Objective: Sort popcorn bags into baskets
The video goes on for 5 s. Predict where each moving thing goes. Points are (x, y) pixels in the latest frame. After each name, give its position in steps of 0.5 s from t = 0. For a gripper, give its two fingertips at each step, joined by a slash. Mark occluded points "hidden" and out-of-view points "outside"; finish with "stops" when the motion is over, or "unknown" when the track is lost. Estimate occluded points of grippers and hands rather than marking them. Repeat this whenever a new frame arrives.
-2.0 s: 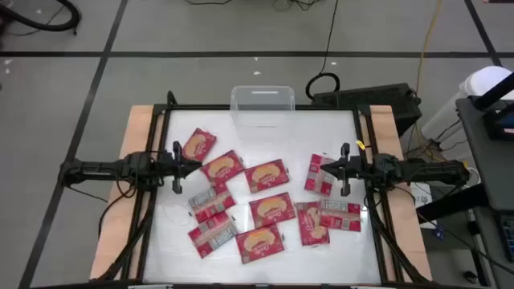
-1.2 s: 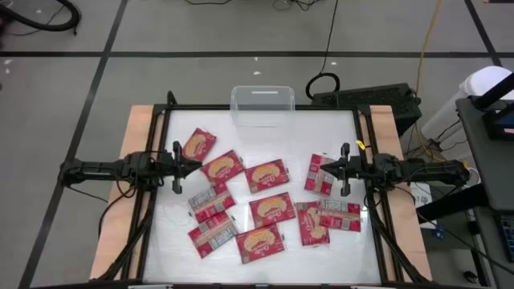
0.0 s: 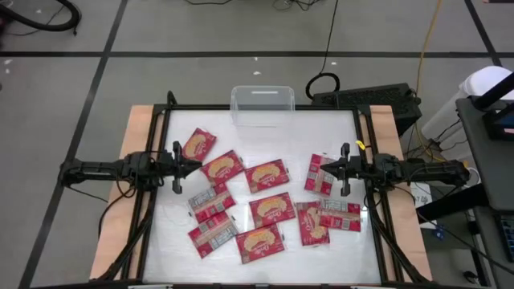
robot's left gripper: (203, 164)/(203, 166) (203, 164)/(203, 166) (203, 164)/(203, 166) (203, 164)/(203, 166) (203, 164)/(203, 166) (203, 164)/(203, 166) (203, 164)/(203, 166) (203, 164)/(203, 166) (203, 164)/(203, 166) (201, 160)/(201, 162) (188, 145)/(188, 147)
robot's right gripper: (320, 169)/(320, 169) (320, 169)/(320, 169) (320, 169)/(320, 169) (320, 169)/(320, 169) (320, 168)/(320, 168) (325, 158)/(325, 158) (328, 143)/(328, 143) (316, 146)/(316, 146) (309, 158)/(309, 157) (303, 172)/(306, 165) (308, 183)/(312, 174)

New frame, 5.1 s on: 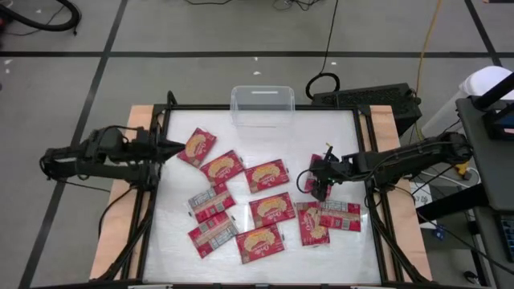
red popcorn bag: (320, 174) (320, 174) (320, 174) (318, 173) (316, 172) (312, 172) (306, 175) stops
robot's left gripper: (189, 146)/(189, 148) (207, 161)/(208, 163) (227, 177)/(227, 179) (238, 182)/(237, 184) (239, 182)/(238, 184) (238, 182)/(238, 184) (252, 183)/(252, 186) (281, 177)/(281, 193) (292, 178)/(292, 184) (289, 179)/(289, 179) (288, 178)/(288, 178)
robot's right gripper: (308, 184)/(312, 176) (314, 192)/(318, 183) (305, 188)/(310, 176) (307, 195)/(309, 182) (304, 185)/(304, 182) (298, 178)/(298, 178) (290, 183)/(290, 183) (288, 186)/(288, 186) (292, 181)/(292, 181) (303, 180)/(303, 178) (304, 193)/(307, 180)

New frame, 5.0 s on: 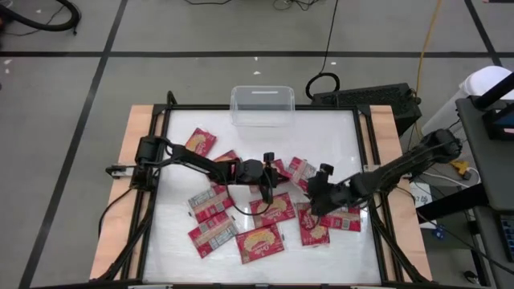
red popcorn bag: (304, 175) (301, 175) (297, 167) (292, 141) (281, 131) (278, 128) (274, 129) (272, 128) (272, 125) (273, 119) (270, 113)
robot's left gripper: (288, 178)/(288, 178) (287, 175)/(287, 175) (275, 161)/(276, 167) (263, 158)/(264, 165) (259, 150)/(261, 157) (247, 138)/(250, 147) (243, 122)/(248, 139) (247, 118)/(250, 132) (250, 111)/(251, 121) (256, 113)/(256, 118) (251, 105)/(251, 106)
robot's right gripper: (304, 193)/(307, 180) (292, 179)/(294, 174) (295, 164)/(295, 163) (297, 140)/(297, 139) (287, 129)/(287, 128) (286, 130)/(286, 129) (283, 130)/(283, 129) (283, 127)/(283, 126) (282, 123)/(282, 122) (283, 119)/(283, 118) (283, 117)/(284, 113)

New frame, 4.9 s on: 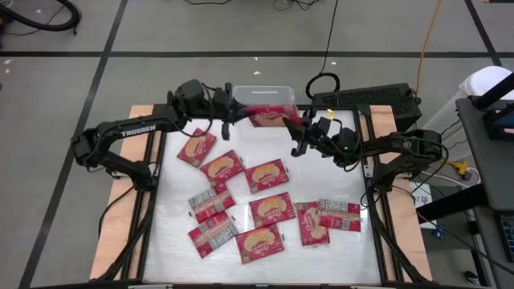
red popcorn bag: (271, 116) (262, 102) (262, 87) (267, 100) (263, 108) (257, 110) (259, 115) (261, 119) stops
robot's left gripper: (254, 109)/(254, 110) (242, 95)/(242, 96) (242, 81)/(243, 81) (254, 95)/(254, 96) (253, 103)/(254, 104) (254, 102)/(255, 105) (253, 97)/(255, 101) (245, 106)/(247, 111) (242, 153)/(242, 157) (244, 166)/(244, 169) (245, 165)/(245, 169)
robot's right gripper: (284, 116)/(285, 114) (270, 137)/(273, 130) (269, 170)/(271, 163) (277, 179)/(280, 171) (279, 179)/(282, 171) (279, 179)/(282, 171) (279, 179)/(282, 171) (282, 180)/(285, 172) (287, 192)/(290, 185) (304, 216)/(306, 208) (322, 230)/(323, 222)

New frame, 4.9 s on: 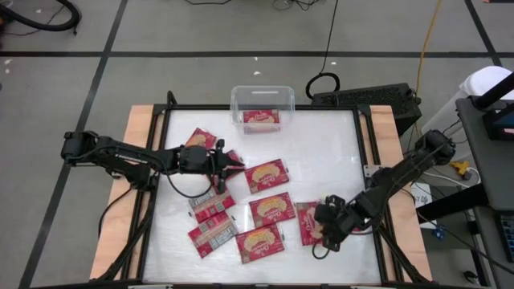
red popcorn bag: (340, 215) (340, 215) (340, 215) (319, 210) (297, 204) (294, 201) stops
robot's left gripper: (245, 165)/(245, 169) (245, 162)/(245, 166) (245, 162)/(245, 166) (254, 172)/(254, 178) (273, 182)/(271, 197) (283, 190)/(279, 202) (280, 195)/(280, 196) (275, 195)/(273, 200) (275, 192)/(273, 198) (274, 199)/(271, 204) (277, 198)/(274, 202)
robot's right gripper: (321, 232)/(322, 223) (326, 224)/(326, 211) (324, 218)/(324, 217) (308, 212)/(308, 212) (289, 206)/(289, 206) (286, 202)/(286, 202) (286, 198)/(286, 198) (291, 205)/(292, 198) (288, 205)/(288, 203) stops

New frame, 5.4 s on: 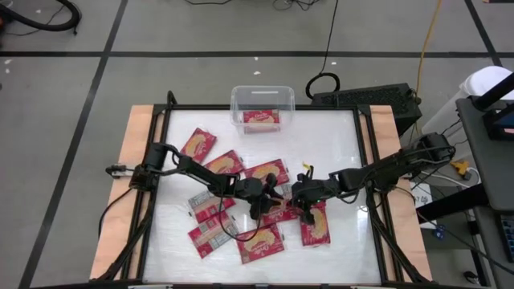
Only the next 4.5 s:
red popcorn bag: (299, 197) (300, 196) (300, 195) (299, 195) (292, 178) (288, 171) (285, 168) (282, 168) (283, 172) (286, 175)
robot's left gripper: (283, 198)/(280, 203) (284, 192)/(280, 197) (284, 186)/(278, 191) (285, 189)/(284, 190) (282, 168)/(282, 168) (277, 158)/(277, 158) (277, 160)/(277, 160) (275, 160)/(275, 164) (280, 161)/(280, 175) (283, 168)/(283, 170)
robot's right gripper: (286, 205)/(286, 205) (294, 204)/(294, 204) (299, 206)/(299, 206) (298, 203)/(298, 203) (301, 194)/(301, 193) (295, 182)/(300, 172) (291, 171)/(294, 165) (292, 168)/(292, 166) (294, 178)/(294, 177) (291, 177)/(291, 176)

